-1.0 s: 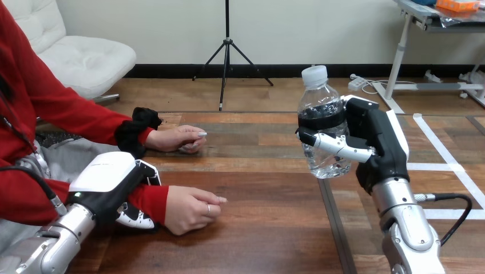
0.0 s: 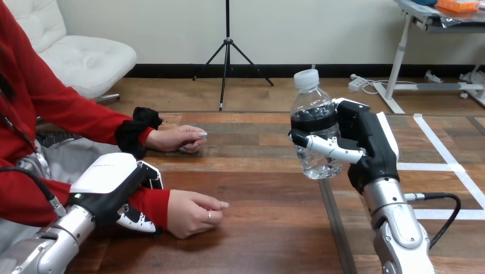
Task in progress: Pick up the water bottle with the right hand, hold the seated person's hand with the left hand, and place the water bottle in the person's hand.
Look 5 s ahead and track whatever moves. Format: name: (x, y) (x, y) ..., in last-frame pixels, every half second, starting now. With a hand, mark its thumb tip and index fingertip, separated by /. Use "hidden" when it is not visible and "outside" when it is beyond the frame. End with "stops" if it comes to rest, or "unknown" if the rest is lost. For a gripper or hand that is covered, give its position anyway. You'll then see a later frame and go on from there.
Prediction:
clear water bottle with black band: (315, 127) (311, 129) (303, 137) (300, 141) (293, 148) (280, 154) (266, 160) (251, 167) (238, 172) (229, 173) (228, 170)
left robot hand: (158, 230)/(162, 193) (160, 234)/(164, 195) (164, 232)/(167, 195) (168, 225)/(171, 188) (172, 217)/(174, 179) (175, 210)/(177, 171) (178, 205)/(178, 164) (180, 202)/(179, 159) (181, 199)/(179, 156) (182, 199)/(178, 155) (182, 196)/(176, 152)
right robot hand: (293, 136)/(291, 131) (289, 138)/(287, 132) (282, 146)/(280, 140) (279, 150)/(278, 144) (272, 157)/(270, 151) (259, 163)/(257, 157) (245, 171)/(243, 163) (232, 180)/(230, 168) (218, 187)/(216, 172) (209, 190)/(207, 174) (207, 188)/(206, 171)
human hand with ring on the right: (227, 204)/(218, 207) (230, 210)/(227, 214) (233, 211)/(231, 216) (236, 204)/(237, 210) (239, 194)/(241, 199) (237, 174)/(246, 188) (230, 152)/(248, 175) (225, 138)/(246, 161) (222, 130)/(242, 148) (212, 123)/(236, 138) (196, 112)/(229, 130)

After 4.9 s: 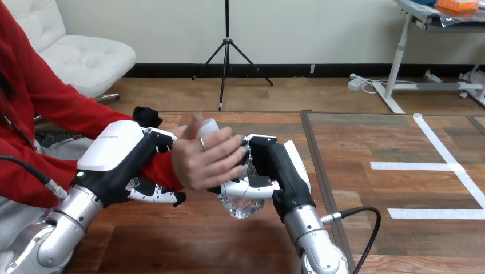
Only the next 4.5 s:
clear water bottle with black band: (229, 170) (226, 171) (227, 174) (227, 175) (227, 174) (227, 174) (228, 173) (227, 167) (221, 163) (219, 160)
left robot hand: (182, 197)/(176, 153) (183, 195)/(176, 150) (184, 195)/(177, 149) (185, 195)/(177, 149) (186, 195)/(177, 148) (186, 195)/(177, 148) (186, 194)/(179, 146) (192, 191)/(186, 133) (196, 190)/(189, 120) (201, 188)/(193, 104)
right robot hand: (208, 188)/(207, 171) (204, 188)/(205, 170) (204, 191)/(205, 172) (204, 191)/(205, 172) (204, 190)/(205, 172) (204, 189)/(205, 171) (205, 188)/(207, 170) (208, 184)/(216, 155) (214, 170)/(234, 133) (221, 161)/(251, 121)
human hand with ring on the right: (199, 114)/(230, 131) (186, 101)/(224, 125) (197, 116)/(222, 128) (206, 124)/(223, 129) (207, 125)/(223, 128) (206, 127)/(223, 127) (208, 125)/(224, 126) (208, 124)/(224, 123) (204, 117)/(217, 118) (203, 112)/(216, 114)

